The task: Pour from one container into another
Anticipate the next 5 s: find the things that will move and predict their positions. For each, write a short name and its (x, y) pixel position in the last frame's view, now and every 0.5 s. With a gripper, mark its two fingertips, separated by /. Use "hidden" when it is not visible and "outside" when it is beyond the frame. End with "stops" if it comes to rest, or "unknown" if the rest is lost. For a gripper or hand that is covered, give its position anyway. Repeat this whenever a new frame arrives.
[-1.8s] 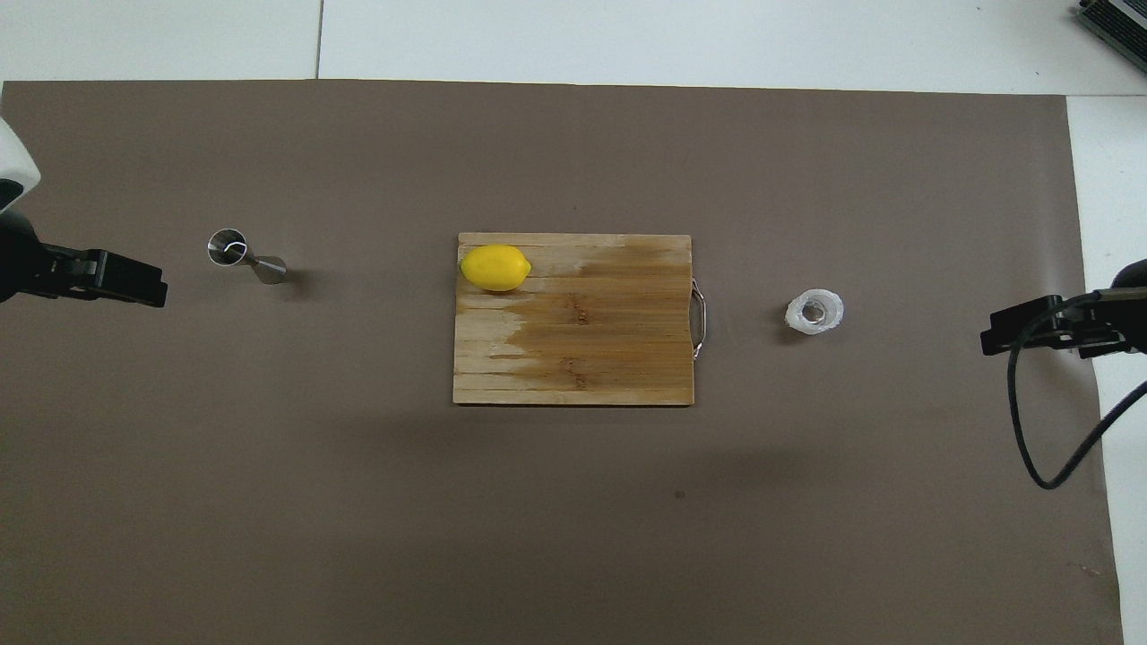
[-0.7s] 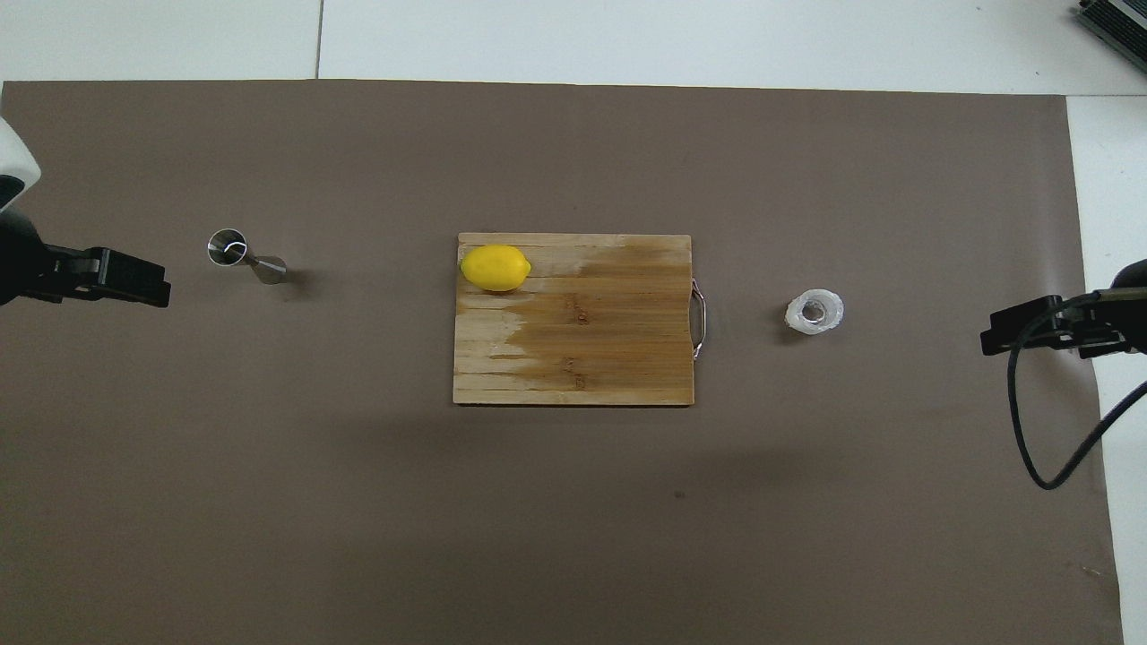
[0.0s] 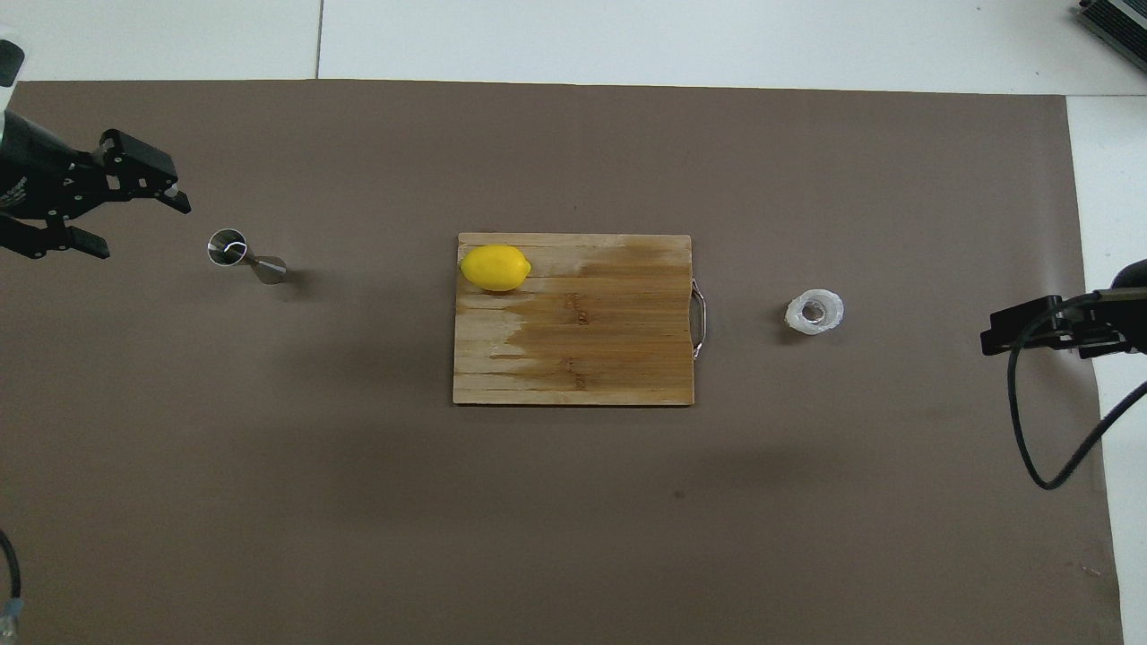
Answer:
steel jigger: (247, 258) (247, 258) (247, 258) (247, 258) (247, 258) (247, 258) (247, 258) (276, 246) (410, 230) (518, 237) (537, 254)
robot's left gripper: (164, 175)/(110, 239) (146, 168)/(129, 240) (185, 185)/(187, 248) (223, 227)/(226, 284) (243, 229)/(250, 288) (250, 237)/(259, 289) (253, 249)/(257, 264) (286, 240)/(289, 256) (420, 213)/(426, 229) (534, 236)/(543, 251) (538, 250)/(549, 262)

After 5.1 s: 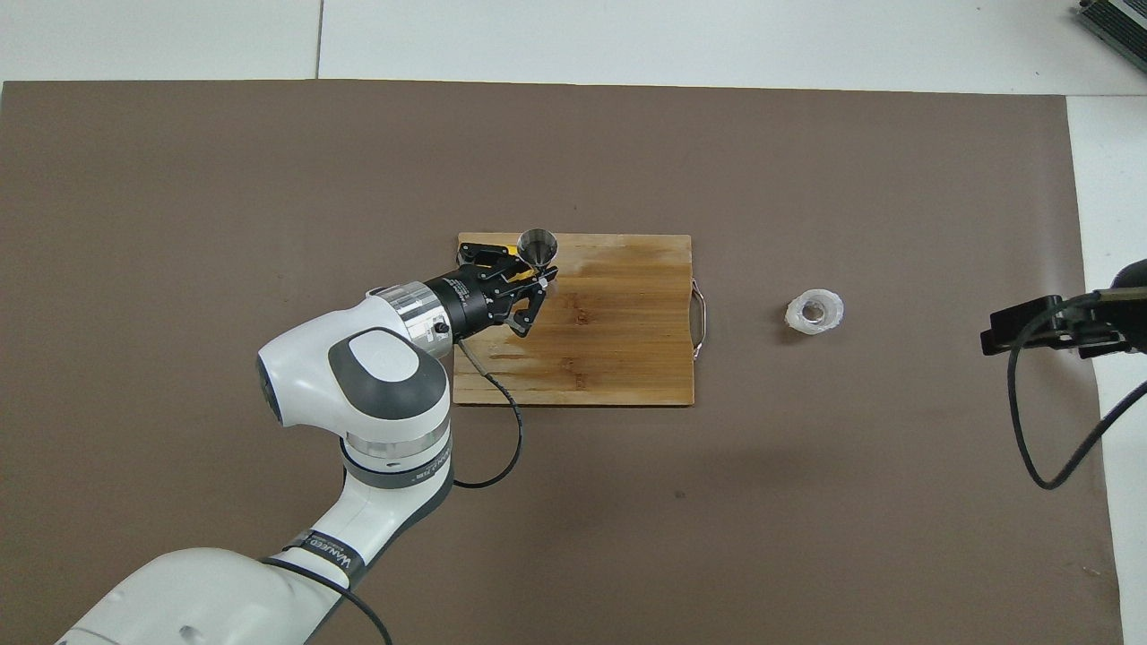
steel jigger: (538, 258) (557, 275) (574, 290) (577, 299) stops
robot's left gripper: (540, 254)/(550, 265) (554, 269)/(565, 280) (573, 287)/(583, 299) (570, 279)/(588, 307) (557, 255)/(582, 317) (559, 255)/(574, 319) (558, 265)/(562, 331) (501, 253)/(474, 314) (406, 233)/(345, 273) (278, 252)/(194, 264) (146, 282)/(47, 281)
robot's right gripper: (1082, 346)/(990, 343) (1081, 346)/(990, 343) (1081, 353)/(989, 351) (1041, 354)/(961, 371) (1030, 320)/(987, 384) (992, 290)/(976, 362) (913, 280)/(910, 347) (881, 277)/(880, 340) (836, 281)/(837, 342) (811, 283)/(814, 344) (797, 294)/(798, 327)

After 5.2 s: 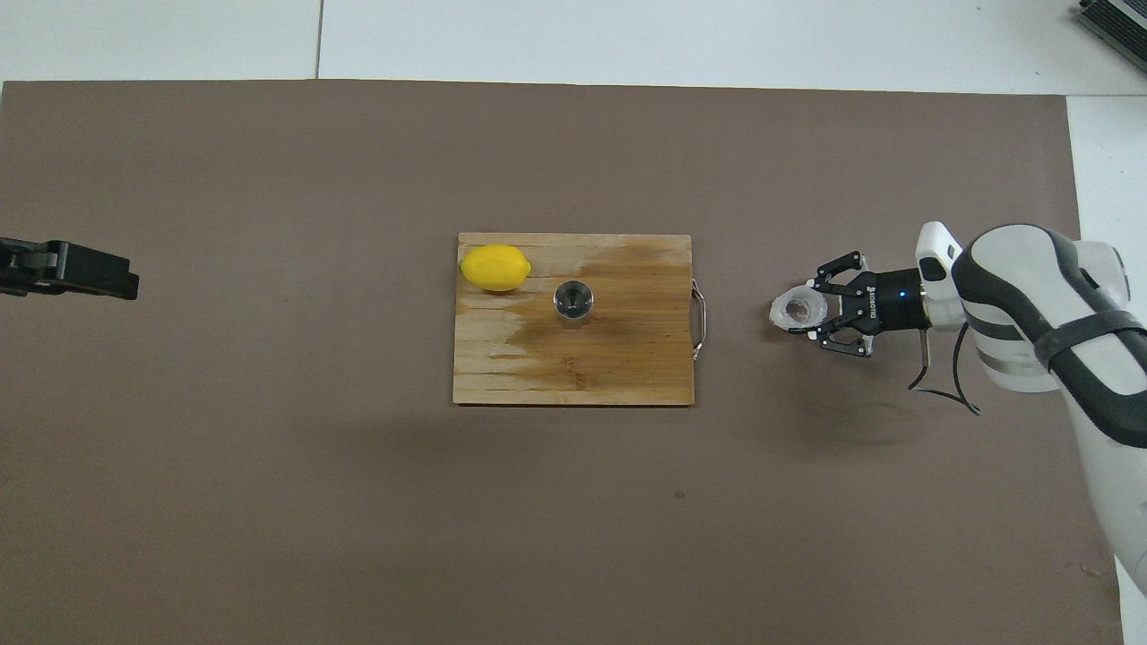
small clear glass cup: (798, 310) (751, 291) (675, 287) (631, 292) (622, 294) (615, 295) (611, 294) hidden hidden hidden hidden
robot's left gripper: (124, 285)/(19, 282) (138, 296)/(35, 292) (139, 304)/(37, 300) stops
robot's right gripper: (788, 295)/(790, 327) (745, 281)/(743, 314) (676, 281)/(670, 314) (644, 284)/(635, 320) (640, 284)/(629, 321) (634, 281)/(628, 320) (633, 265)/(627, 305) (621, 252)/(621, 292) stops

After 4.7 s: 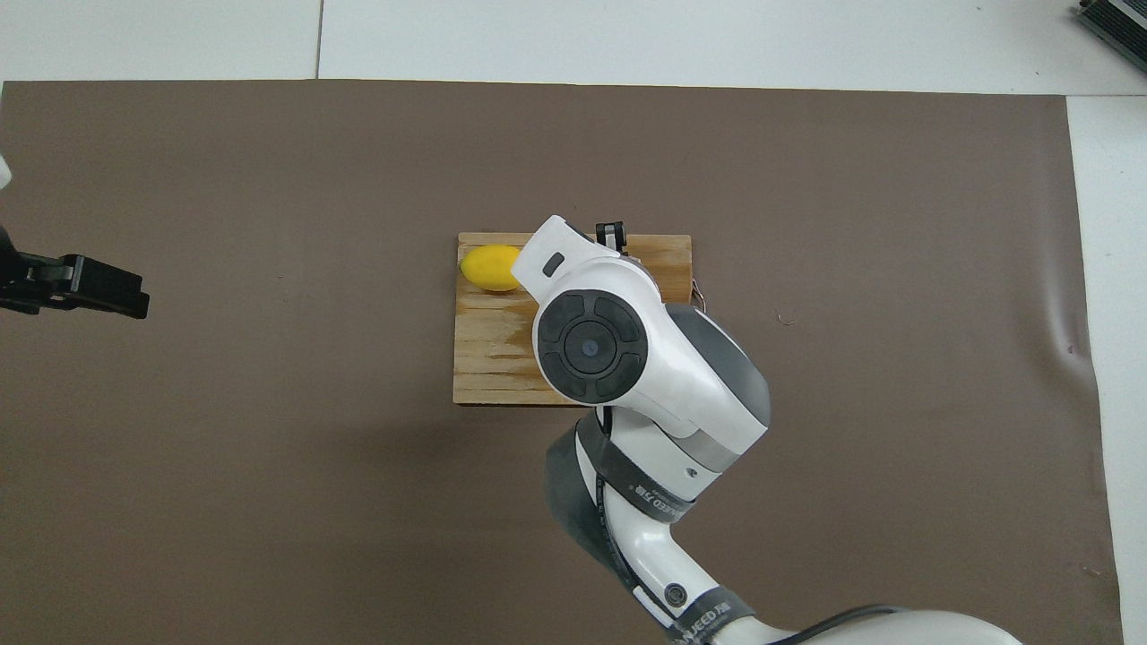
small clear glass cup: hidden hidden (611, 272) (649, 255) (754, 253) (802, 287) (824, 322) (830, 330) stops
robot's right gripper: (618, 258)/(622, 298) (616, 255)/(620, 295) (616, 259)/(616, 299) (646, 238)/(643, 279) (751, 232)/(746, 269) (839, 296)/(835, 330) (826, 315)/(824, 347) (833, 296)/(829, 354) (866, 318)/(855, 379) (888, 337)/(853, 383) (940, 346)/(871, 362)

